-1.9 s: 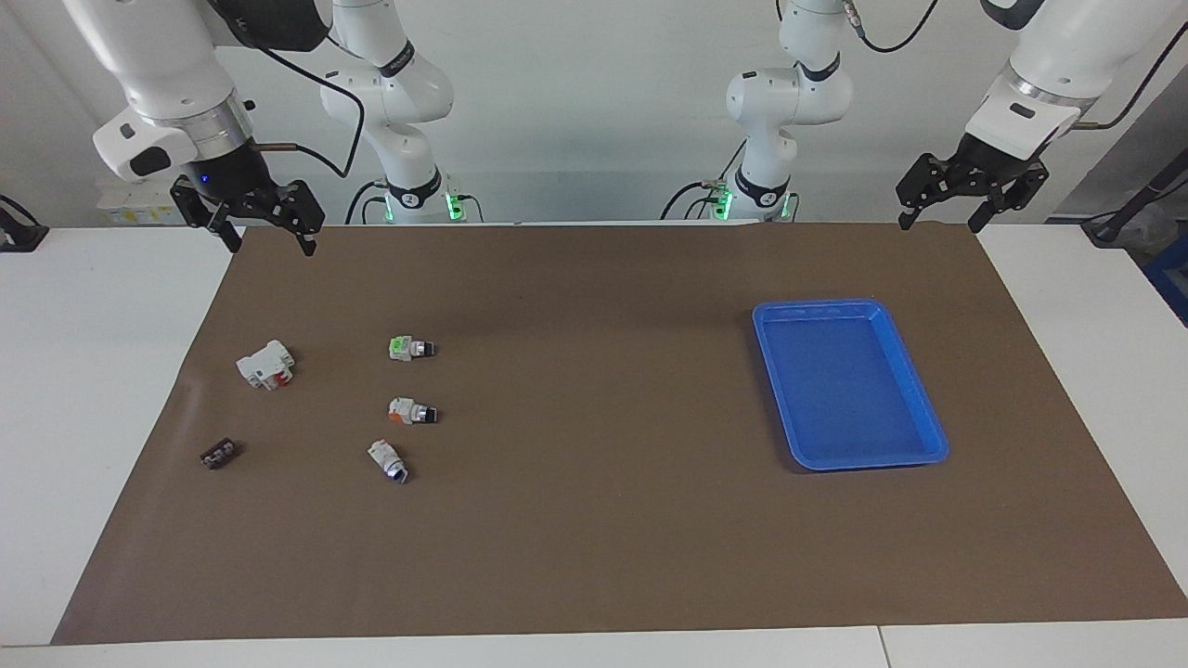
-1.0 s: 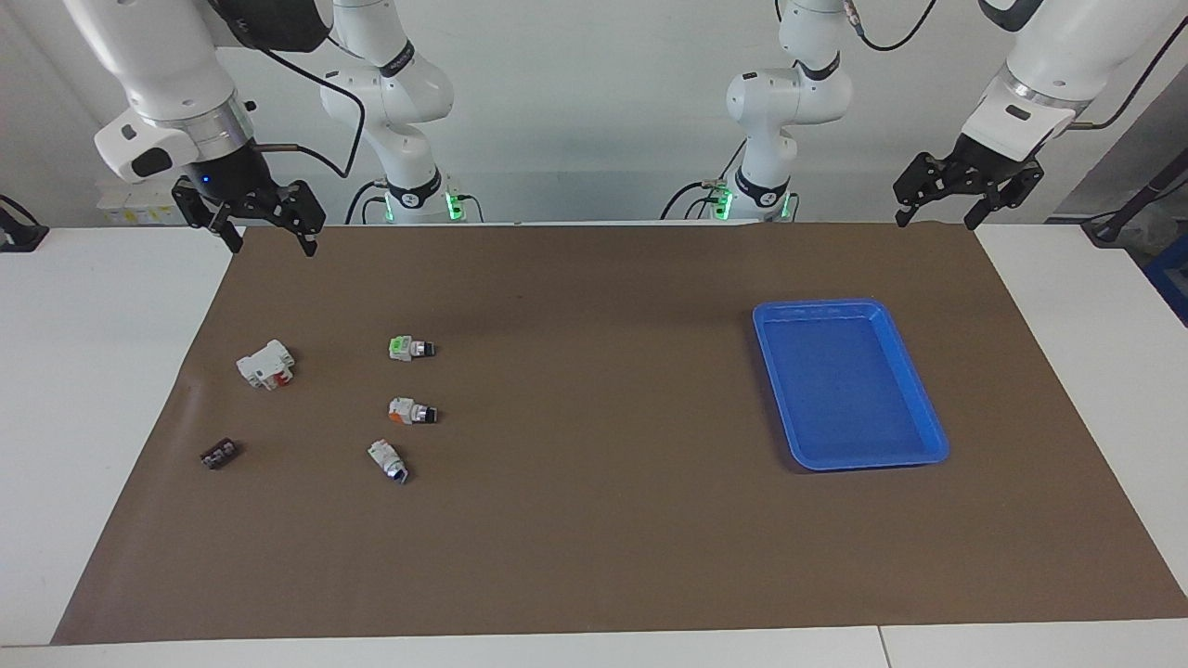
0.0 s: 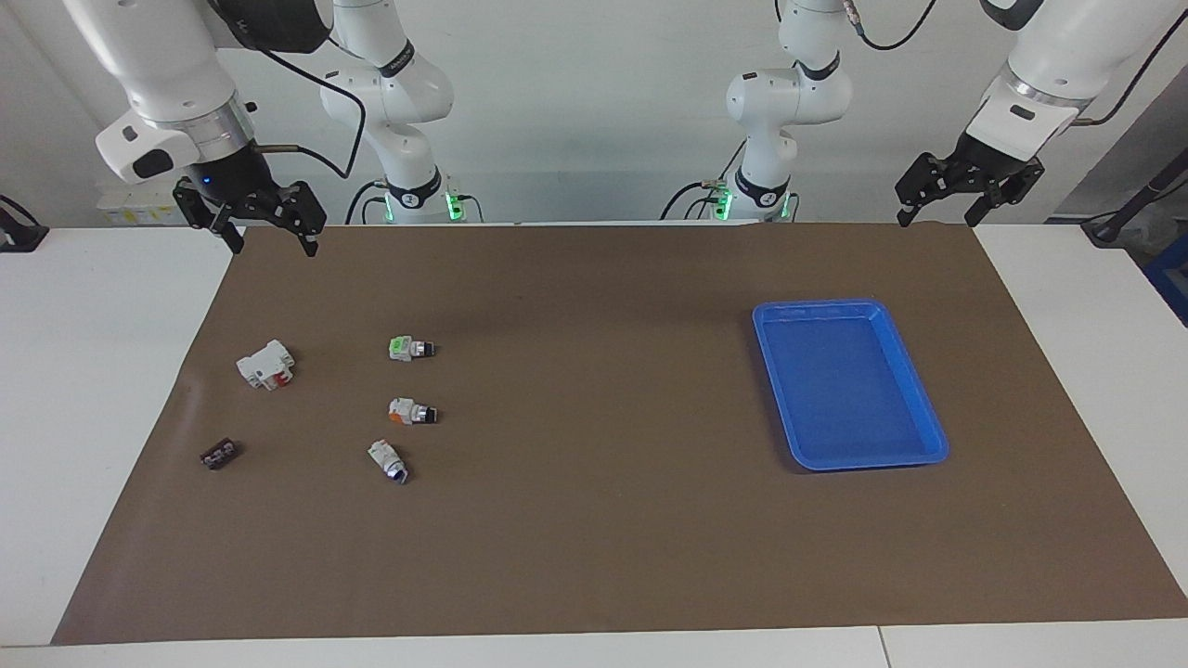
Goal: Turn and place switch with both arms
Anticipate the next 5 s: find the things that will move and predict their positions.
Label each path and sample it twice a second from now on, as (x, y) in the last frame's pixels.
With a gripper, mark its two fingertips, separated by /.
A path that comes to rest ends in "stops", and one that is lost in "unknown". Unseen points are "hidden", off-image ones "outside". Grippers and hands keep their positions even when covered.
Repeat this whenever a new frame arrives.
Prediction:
switch with green label: (410, 347) (410, 347) (410, 347) (410, 347) (410, 347) (410, 347) (410, 347) (410, 348) (410, 352) (435, 345) (555, 324)
robot's right gripper: (241, 249)/(310, 252) (241, 249)/(311, 252) (259, 254)/(328, 255) (278, 277)/(344, 277) (345, 327)/(404, 311) (368, 348)/(407, 311) (380, 365)/(402, 324) (391, 374)/(408, 338) (405, 368)/(413, 351) (444, 359)/(449, 341) (558, 343)/(563, 323)

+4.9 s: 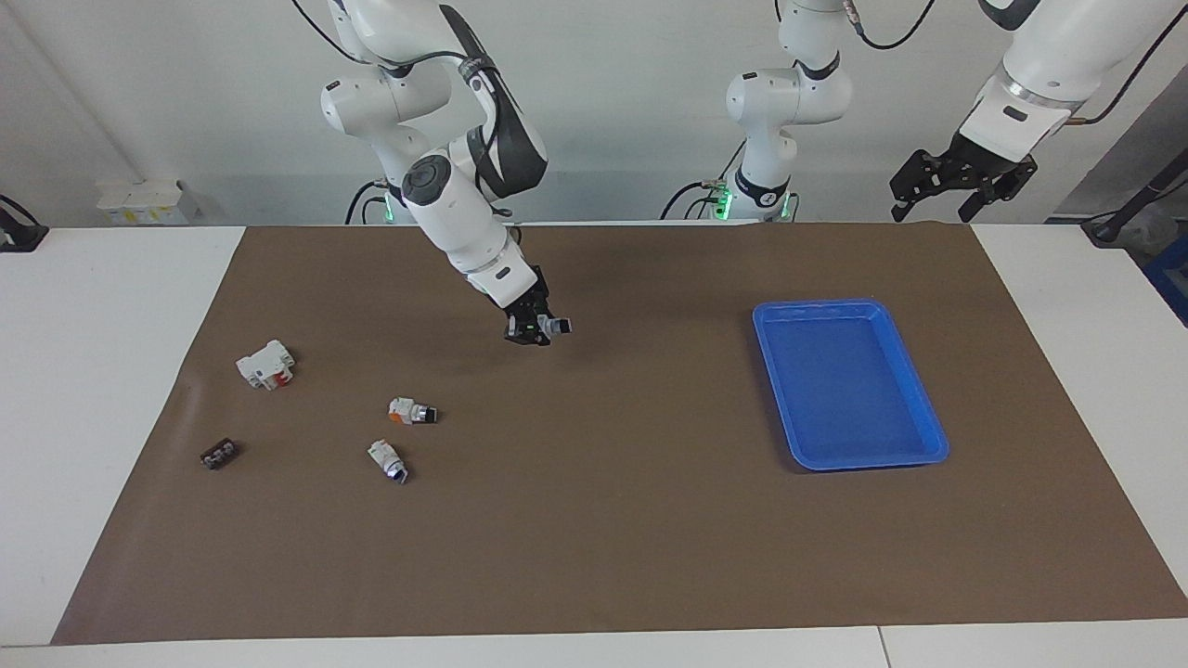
switch with green label: (548, 327) (618, 301) (686, 262) (696, 258) (702, 254) (704, 252) (704, 252) (705, 252) (702, 252) (697, 257) (695, 266)
robot's left gripper: (899, 215)/(962, 214) (869, 206)/(927, 208) (791, 224)/(833, 228) (744, 236)/(771, 240) (724, 246)/(743, 249) (723, 250)/(731, 251) (720, 246)/(724, 246) (722, 243)/(725, 243) (720, 245)/(721, 242) (715, 251)/(714, 247) (717, 258)/(714, 252)
robot's right gripper: (550, 344)/(554, 325) (624, 318)/(628, 297) (687, 284)/(690, 266) (697, 279)/(700, 261) (702, 274)/(705, 256) (703, 273)/(707, 255) (704, 274)/(707, 256) (706, 271)/(709, 254) (702, 272)/(707, 253) (695, 278)/(701, 260) (695, 284)/(702, 266)

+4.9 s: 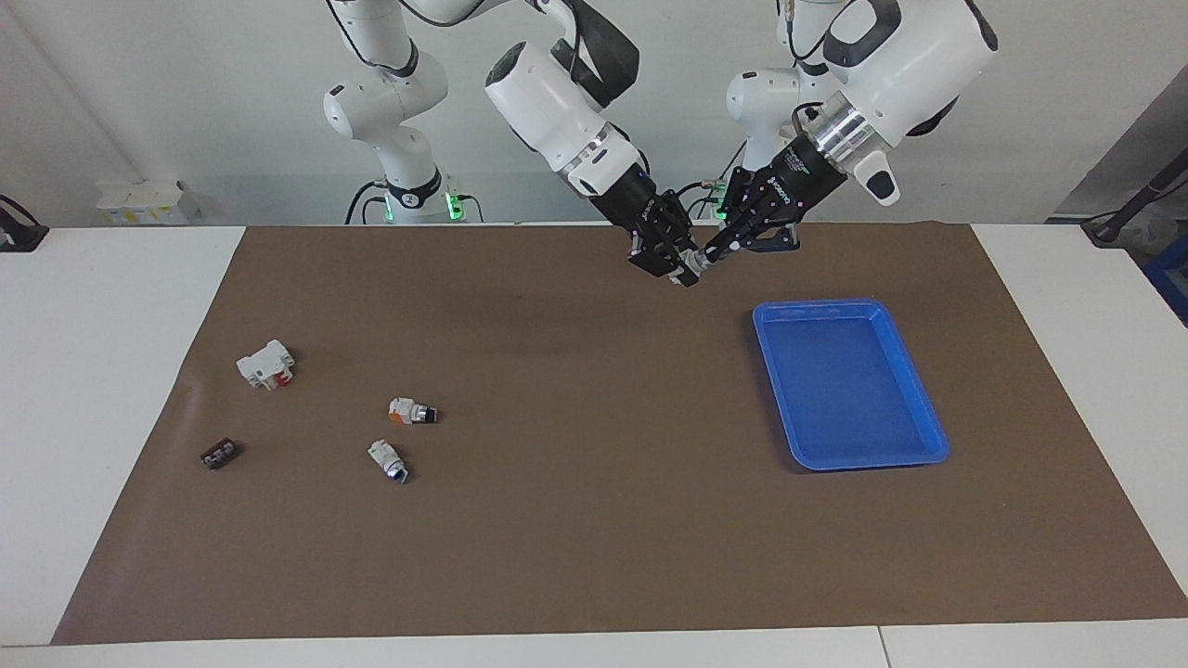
switch with green label: (694, 265) (695, 267) (696, 269) (709, 281) (760, 312) (795, 313) (811, 317) (807, 343) (796, 373) stops
robot's left gripper: (716, 256)/(713, 251) (719, 259)/(715, 254) (718, 260)/(714, 255) (741, 276)/(736, 271) (777, 298)/(774, 294) (810, 298)/(808, 294) (821, 302)/(821, 298) (816, 328)/(818, 323) (816, 325)/(827, 315) (846, 298)/(885, 300) (883, 271)/(950, 281)
robot's right gripper: (694, 283)/(701, 265) (697, 286)/(704, 268) (698, 288)/(710, 257) (691, 274)/(710, 231) (618, 284)/(647, 237) (514, 336)/(556, 292) (420, 361)/(475, 324) (344, 363)/(411, 337) (236, 320)/(312, 309) (231, 267)/(301, 269) (243, 255)/(311, 258)

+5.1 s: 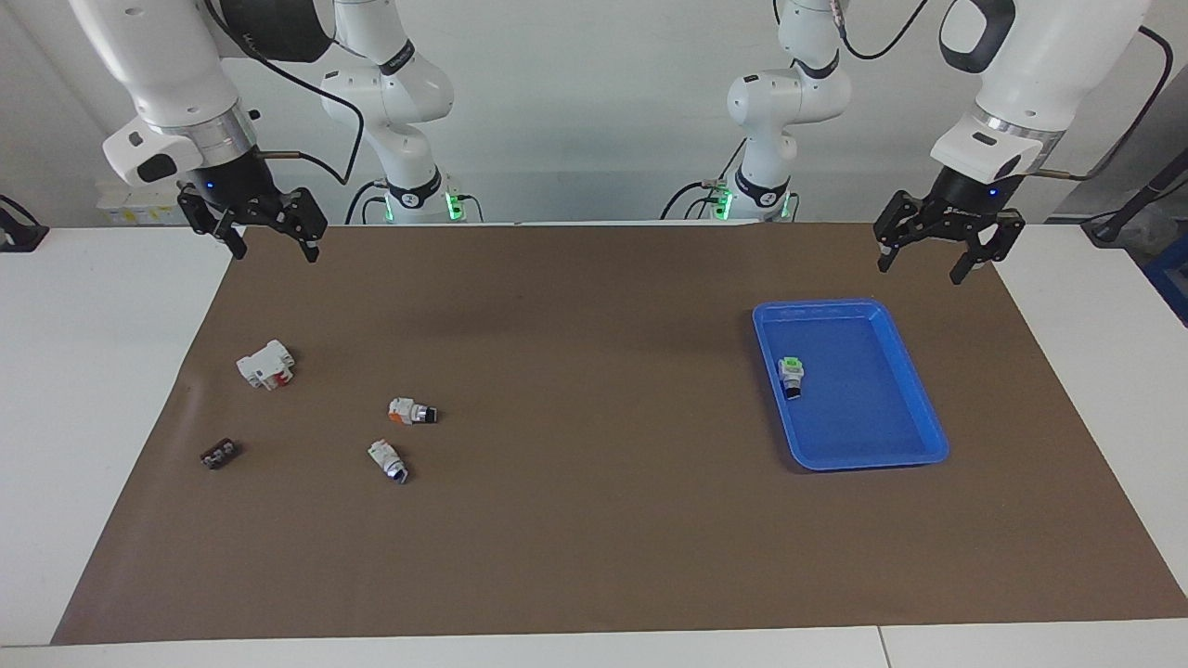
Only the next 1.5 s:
robot's left gripper: (887, 266)/(955, 277) (906, 256)/(974, 265) (910, 222)/(976, 230) (909, 218)/(977, 224)

